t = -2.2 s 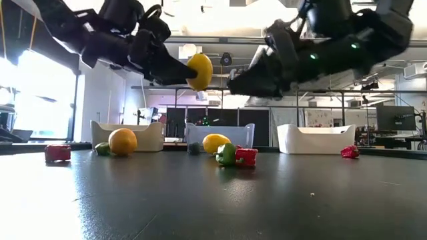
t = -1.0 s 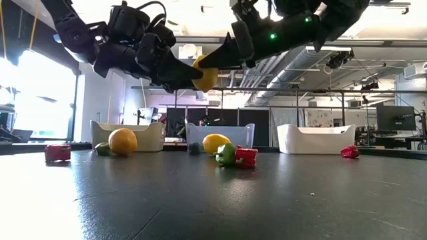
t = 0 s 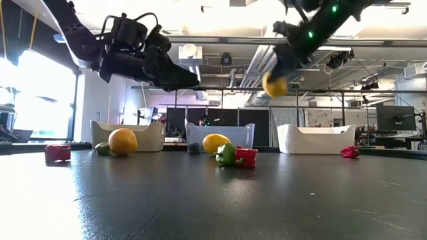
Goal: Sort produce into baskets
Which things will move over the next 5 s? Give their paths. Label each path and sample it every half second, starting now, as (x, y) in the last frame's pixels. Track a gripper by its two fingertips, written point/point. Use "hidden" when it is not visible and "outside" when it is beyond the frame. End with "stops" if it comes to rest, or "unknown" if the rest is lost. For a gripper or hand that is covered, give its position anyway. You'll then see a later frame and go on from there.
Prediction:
yellow lemon: (274, 84) (291, 108) (300, 125) hidden hidden hidden hidden hidden hidden hidden hidden
left gripper: (197, 77)/(199, 83) (193, 84)/(194, 89) (191, 89)/(191, 92) (191, 89)/(191, 92) (191, 89)/(191, 92) (191, 89)/(191, 92) (191, 89)/(191, 92) (191, 84)/(191, 88) (181, 82)/(180, 85) (176, 93)/(174, 96) (173, 98)/(172, 100)
right gripper: (269, 80)/(276, 78) (285, 106)/(292, 103) (295, 124)/(301, 121) (293, 130)/(298, 128) (287, 122)/(290, 120) (298, 126)/(301, 125) (323, 141)/(326, 140) (311, 137)/(314, 137) (270, 115)/(272, 115) (261, 105)/(264, 106) (247, 96)/(251, 99)

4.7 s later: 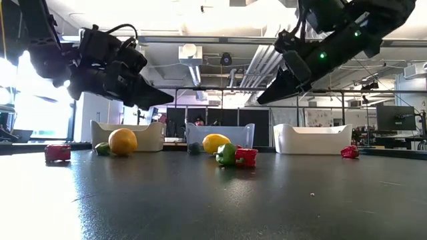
red pepper: (246, 157) (246, 157) (246, 157) (248, 157) (250, 157) (250, 157) (250, 157) (250, 157) (250, 157) (255, 157) (263, 157)
left gripper: (173, 98)/(172, 101) (173, 97)/(172, 100) (173, 99)/(172, 102) (173, 101)/(171, 103) (173, 101)/(171, 104) (173, 101)/(171, 104) (168, 104)/(166, 107) stops
right gripper: (258, 101)/(260, 103) (240, 93)/(246, 97) (225, 116)/(231, 121) (224, 136)/(227, 139) (226, 145)/(229, 146) (226, 138)/(231, 140) (219, 133)/(223, 135) (216, 132)/(220, 134) (219, 139)/(226, 141) (219, 148)/(229, 150) (213, 141)/(220, 143)

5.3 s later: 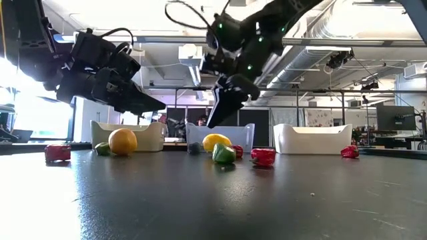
green pepper: (224, 154) (224, 154) (224, 154) (224, 154) (202, 154) (192, 153) (192, 153) (197, 137) (211, 120) (222, 121) hidden
left gripper: (166, 105)/(164, 108) (164, 110)/(162, 113) (163, 113)/(161, 115) (162, 114)/(161, 117) (159, 121)/(157, 123) stops
right gripper: (207, 126)/(211, 127) (211, 128)/(215, 130) (215, 132)/(221, 135) (219, 137)/(229, 141) (218, 152)/(223, 153) (188, 135)/(197, 135) (185, 159)/(197, 157) (191, 143)/(202, 142) (206, 123)/(214, 122) (217, 125)/(223, 124) (218, 132)/(227, 131)

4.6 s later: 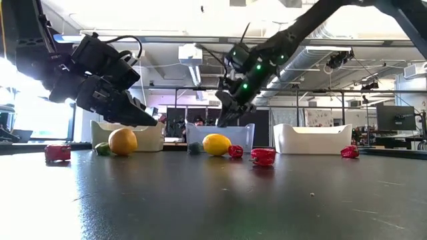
small red pepper: (236, 151) (236, 151) (236, 151) (236, 151) (236, 151) (236, 151) (226, 142) (213, 131) (185, 108) (179, 105) (179, 105)
left gripper: (157, 123)/(155, 125) (157, 123)/(155, 125) (157, 123)/(155, 125) (158, 119)/(156, 122) (158, 117)/(156, 120) (158, 117)/(156, 120) (158, 117)/(156, 120) (158, 117)/(156, 119) (165, 109)/(168, 106) (170, 100)/(176, 99) (173, 102)/(176, 100)
right gripper: (219, 127)/(225, 125) (218, 133)/(228, 132) (217, 112)/(223, 110) (222, 122)/(233, 119) (226, 135)/(239, 132) (230, 151)/(243, 147) (227, 147)/(233, 142) (222, 139)/(218, 132) (195, 119)/(193, 114) (189, 116)/(187, 111) (189, 116)/(187, 111)

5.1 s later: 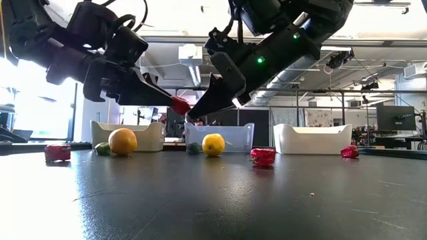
small red pepper: (179, 105) (168, 104) (156, 103) (141, 109) (128, 119) hidden hidden hidden hidden hidden hidden
left gripper: (173, 103)/(175, 101) (165, 103)/(167, 101) (156, 104)/(158, 102) (141, 110)/(144, 109) (128, 119)/(133, 118) (137, 112)/(140, 111) (143, 96)/(145, 95) (139, 85)/(139, 85) stops
right gripper: (189, 116)/(187, 111) (195, 114)/(193, 110) (201, 111)/(199, 108) (205, 110)/(203, 107) (206, 111)/(204, 108) (203, 109)/(207, 109) (183, 103)/(196, 107) (145, 101)/(167, 107) (123, 113)/(150, 116) (113, 131)/(141, 130) (113, 144)/(139, 141)

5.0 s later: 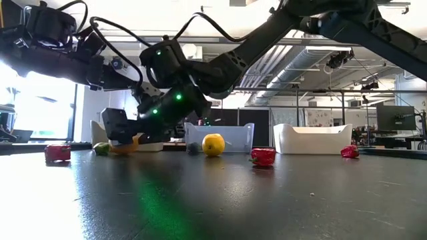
round orange: (123, 141) (157, 132) (228, 104) (289, 94) (312, 114) (315, 128) (314, 137) hidden hidden hidden hidden
left gripper: (138, 85)/(139, 84) (137, 88)/(138, 87) (137, 89)/(138, 87) (137, 88)/(138, 87) (137, 88)/(139, 87) (137, 88)/(139, 87) (137, 87)/(138, 85) (135, 84)/(137, 82) (133, 81)/(136, 79) (121, 77)/(129, 73) (105, 73)/(121, 67)
right gripper: (113, 144)/(139, 141) (150, 136)/(168, 130) (222, 109)/(236, 101) (284, 98)/(299, 88) (306, 115)/(323, 108) (307, 128)/(325, 124) (298, 130)/(314, 128) (278, 118)/(288, 115) (259, 105)/(262, 102) (248, 97)/(247, 94) (249, 97)/(247, 93)

